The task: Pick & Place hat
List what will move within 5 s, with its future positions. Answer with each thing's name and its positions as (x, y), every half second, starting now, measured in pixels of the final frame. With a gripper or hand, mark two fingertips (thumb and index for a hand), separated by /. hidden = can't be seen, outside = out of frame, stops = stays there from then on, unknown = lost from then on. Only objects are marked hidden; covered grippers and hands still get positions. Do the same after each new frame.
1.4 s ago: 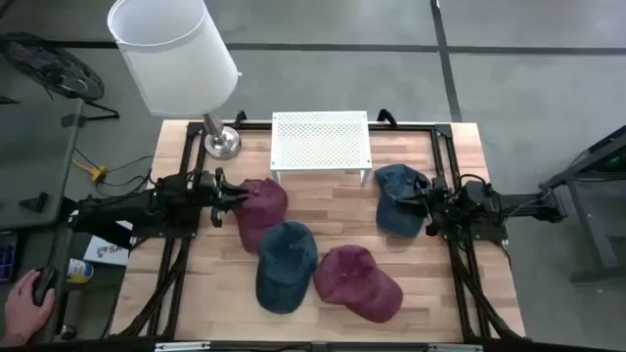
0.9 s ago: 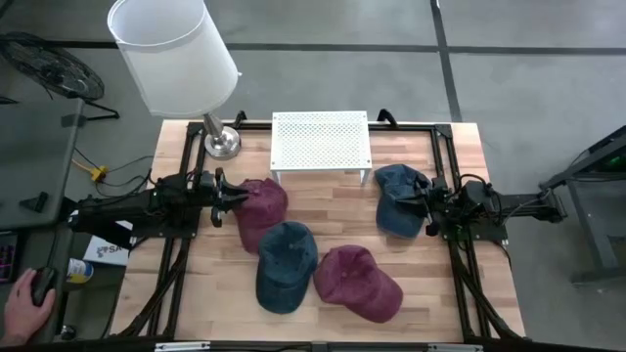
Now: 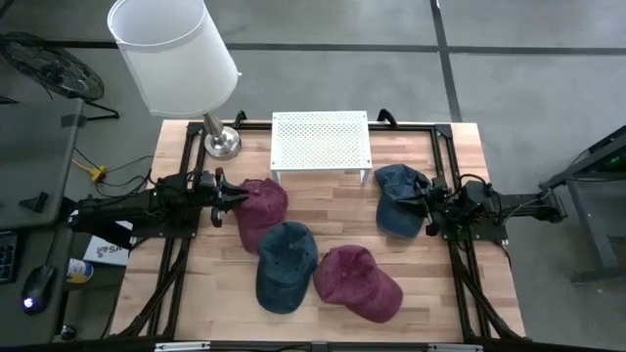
robot's right gripper: (395, 201)/(395, 201) (395, 201)/(395, 201) (395, 201)/(395, 200) (395, 204)/(395, 204) (400, 193)/(400, 193) (412, 188)/(414, 188) (399, 196)/(408, 197) (400, 179)/(412, 179) (417, 175)/(430, 175) (412, 181)/(425, 179) (410, 186)/(419, 180)

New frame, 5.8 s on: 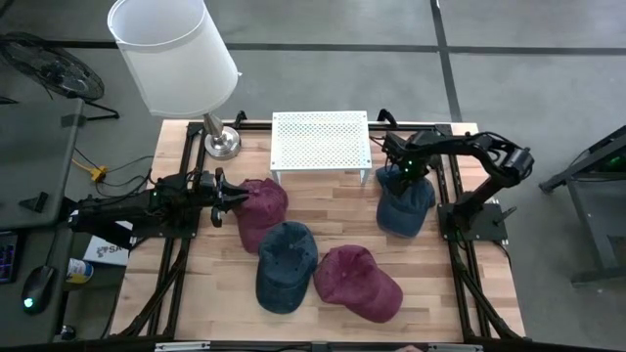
blue baseball cap: (403, 199) (403, 200) (404, 201) (406, 202) (407, 203) (411, 194) (413, 182) (400, 165) (376, 153) (359, 143) (353, 140)
robot's right gripper: (404, 188)/(413, 182) (406, 190)/(412, 186) (410, 187)/(412, 186) (412, 188)/(414, 187) (414, 190)/(416, 189) (424, 184)/(425, 182) (427, 171)/(429, 169) (413, 158)/(415, 156) (392, 144)/(393, 142) (369, 130)/(370, 128) (358, 125)/(359, 123)

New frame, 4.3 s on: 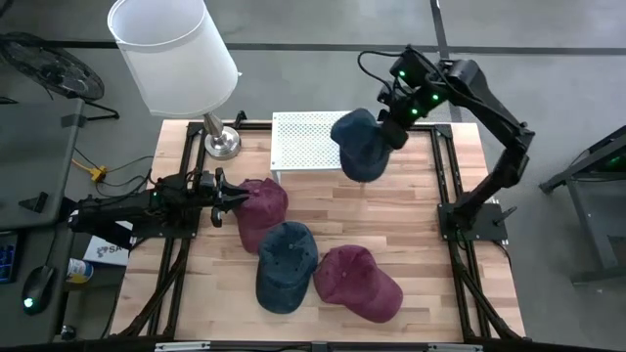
blue baseball cap: (362, 145) (356, 141) (349, 138) (345, 134) (340, 134) (340, 133) (336, 134) (335, 132) (341, 130) stops
hand on the right: outside outside (397, 349)/(417, 348) (383, 330)/(413, 330) (366, 317)/(396, 315) (360, 319)/(389, 317) (355, 328)/(383, 328) (349, 335)/(378, 335) (352, 327)/(378, 333) stops
robot's right gripper: (376, 134)/(377, 132) (359, 127)/(359, 125) (357, 121)/(358, 120) (349, 109)/(350, 107) (340, 106)/(341, 104) (339, 99)/(340, 98) (323, 111)/(324, 110) (332, 105)/(334, 104) (342, 104)/(344, 103) (344, 106)/(347, 105) (346, 109)/(350, 107)

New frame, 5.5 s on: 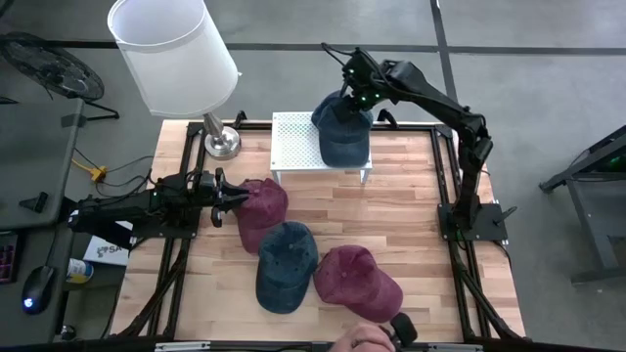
hand on the right: (360, 330)/(387, 335) (365, 346)/(389, 349) outside outside outside outside outside outside outside outside outside
robot's right gripper: (345, 108)/(353, 105) (346, 115)/(354, 110) (356, 137)/(362, 130) (365, 159)/(370, 150) (383, 199)/(386, 189) (381, 246)/(383, 236) (365, 266)/(366, 257) (346, 287)/(343, 277) (345, 276)/(342, 266) (346, 281)/(342, 272) (343, 279)/(340, 271)

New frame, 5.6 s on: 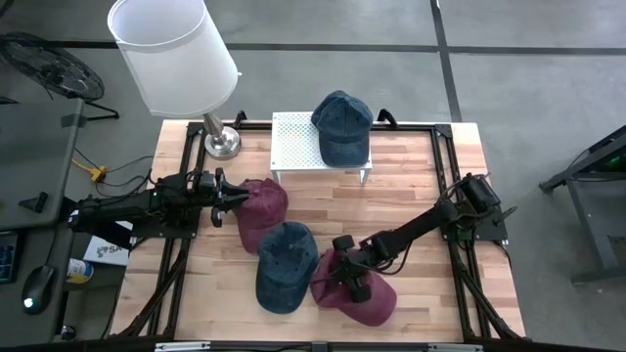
maroon baseball cap: (352, 287) (361, 286) (359, 274) (356, 248) (355, 228) (354, 227) (353, 230) (346, 226) (341, 226) (339, 222) (339, 219)
robot's left gripper: (249, 193)/(249, 198) (249, 193)/(249, 198) (249, 193)/(249, 198) (249, 193)/(249, 198) (249, 193)/(249, 198) (249, 193)/(249, 198) (249, 189)/(249, 194) (246, 184)/(244, 193) (255, 180)/(252, 194) (289, 184)/(286, 200) (320, 195)/(316, 214)
robot's right gripper: (342, 275)/(342, 274) (350, 272)/(350, 272) (352, 259)/(352, 259) (362, 243)/(362, 243) (364, 228)/(364, 228) (362, 221)/(362, 221) (361, 221)/(361, 221) (357, 219)/(357, 219) (349, 218)/(349, 218) (349, 214)/(349, 214) (348, 207)/(348, 207)

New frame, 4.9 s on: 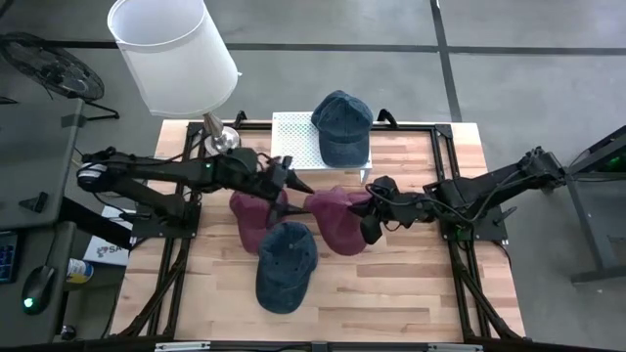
maroon baseball cap: (338, 219) (339, 219) (340, 220) (340, 219) (340, 219) (340, 220) (334, 213) (327, 205) (321, 191) (317, 173) (313, 156)
robot's left gripper: (315, 194)/(310, 212) (338, 196)/(336, 216) (345, 195)/(344, 214) (342, 195)/(342, 212) (343, 205)/(343, 209) (343, 208)/(343, 209) (332, 201)/(332, 201) (323, 188)/(323, 188) (313, 161)/(313, 161) (311, 136)/(311, 136) (310, 126)/(310, 126)
robot's right gripper: (349, 208)/(349, 208) (348, 208)/(348, 208) (347, 210)/(347, 210) (346, 210)/(346, 210) (346, 210)/(346, 210) (345, 211)/(347, 209) (358, 202)/(359, 197) (359, 203)/(360, 197) (356, 203)/(358, 197) (356, 201)/(358, 195) (357, 197)/(359, 191)

